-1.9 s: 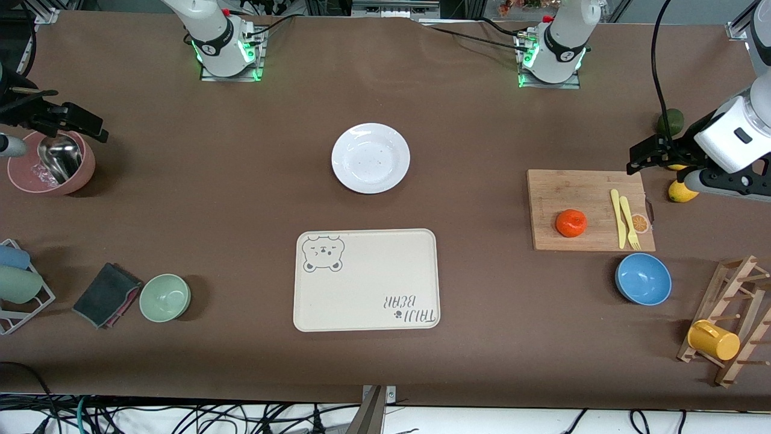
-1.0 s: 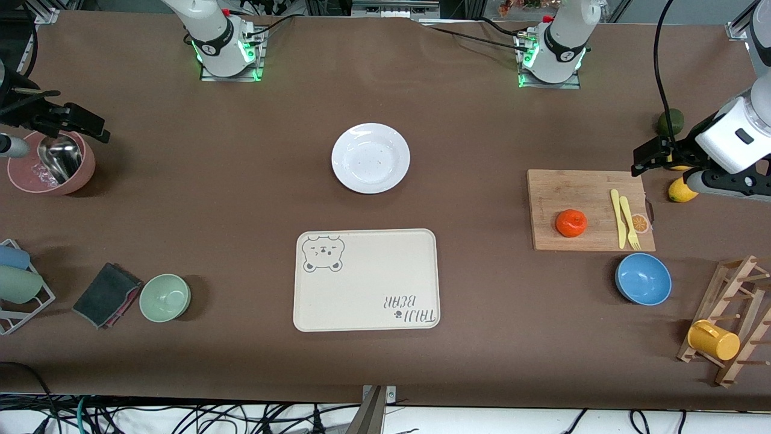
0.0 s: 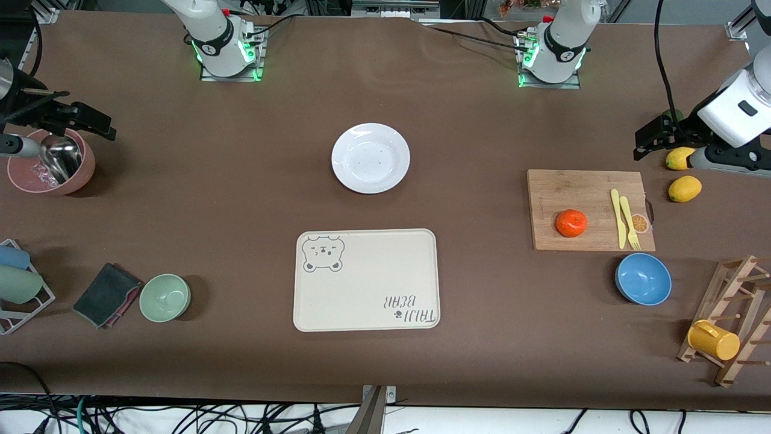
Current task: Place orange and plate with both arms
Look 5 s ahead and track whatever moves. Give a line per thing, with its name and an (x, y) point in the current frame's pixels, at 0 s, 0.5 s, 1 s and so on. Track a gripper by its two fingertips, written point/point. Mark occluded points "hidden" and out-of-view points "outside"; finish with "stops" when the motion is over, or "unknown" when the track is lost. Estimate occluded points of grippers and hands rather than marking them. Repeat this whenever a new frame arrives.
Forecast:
robot's left gripper: (636, 156)/(685, 163) (637, 156)/(685, 163) (636, 155)/(684, 162) (636, 155)/(684, 162) (636, 155)/(684, 162) (636, 155)/(684, 162) (633, 154)/(681, 162) (634, 154)/(683, 161) (647, 169)/(693, 173) (615, 203)/(654, 204) (581, 217)/(615, 213)

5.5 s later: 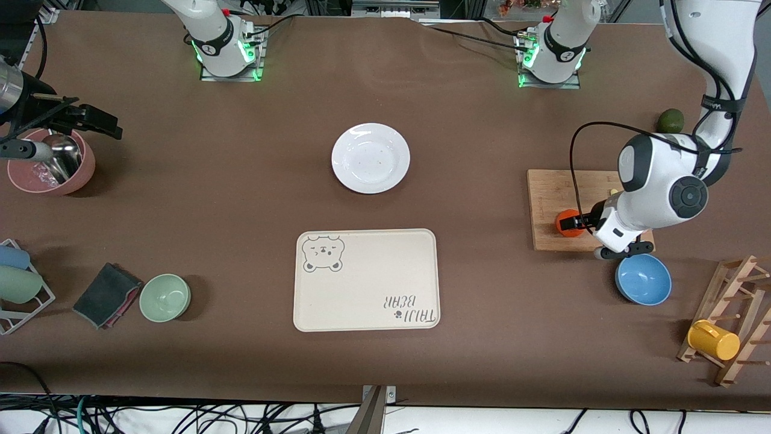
orange: (571, 223) (570, 223) (566, 224) (542, 220) (460, 186) (399, 160) hidden hidden hidden (371, 163) (371, 163)
robot's left gripper: (563, 226)/(594, 221) (559, 226)/(589, 221) (560, 225)/(583, 221) (536, 226)/(560, 224) (455, 199)/(480, 198) (378, 152)/(403, 151) (364, 154)/(387, 151) (358, 160)/(384, 156) (366, 167)/(397, 161) (438, 200)/(473, 190) (512, 205)/(549, 191)
robot's right gripper: (73, 131)/(118, 134) (73, 131)/(118, 134) (73, 131)/(118, 134) (73, 131)/(118, 134) (73, 130)/(118, 134) (73, 130)/(118, 134) (75, 127)/(119, 131) (75, 127)/(119, 131) (81, 128)/(124, 131) (165, 143)/(194, 143) (227, 152)/(243, 146)

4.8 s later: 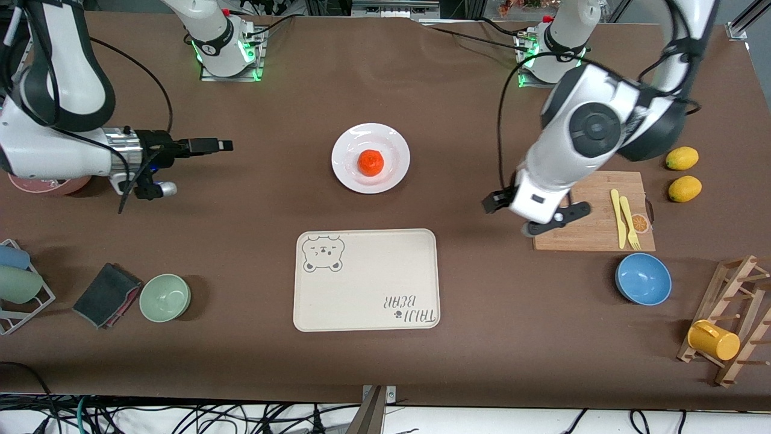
orange: (371, 163) (371, 163) (371, 163) (371, 163) (371, 163) (371, 163) (372, 167) (371, 177) (363, 208) (354, 243) (363, 272)
white plate: (371, 158) (371, 158) (371, 158) (371, 158) (371, 158) (371, 158) (371, 159) (370, 165) (362, 195) (354, 229) (363, 257)
robot's left gripper: (490, 207)/(526, 194) (562, 202)/(602, 190) (627, 179)/(667, 166) (622, 176)/(663, 164) (624, 171)/(666, 158) stops
robot's right gripper: (210, 149)/(230, 146) (256, 155)/(264, 145) (294, 168)/(295, 156) (323, 171)/(326, 158) (331, 175)/(338, 162) (343, 171)/(348, 165) (346, 169)/(347, 168) (345, 174)/(346, 173) (330, 207)/(331, 206) (325, 238)/(325, 237) (333, 263)/(333, 263)

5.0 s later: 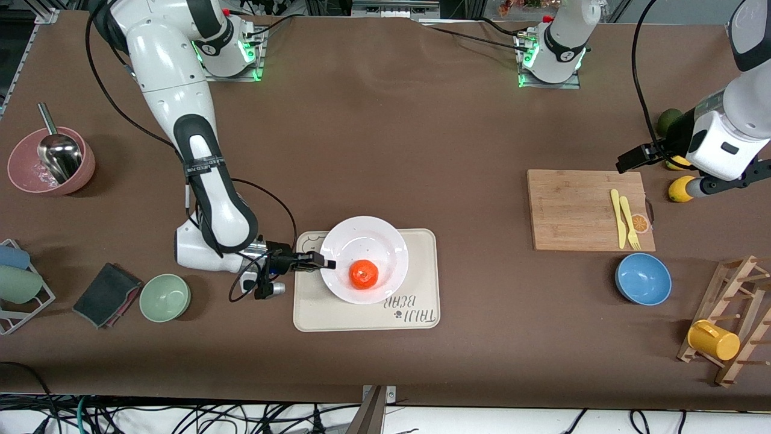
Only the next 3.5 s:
robot's right gripper: (333, 264)/(334, 264) (339, 269)/(339, 269) (338, 272)/(342, 271) (311, 277)/(329, 268) (275, 274)/(300, 263) (226, 264)/(260, 252) (142, 221)/(183, 210) (50, 169)/(99, 164)

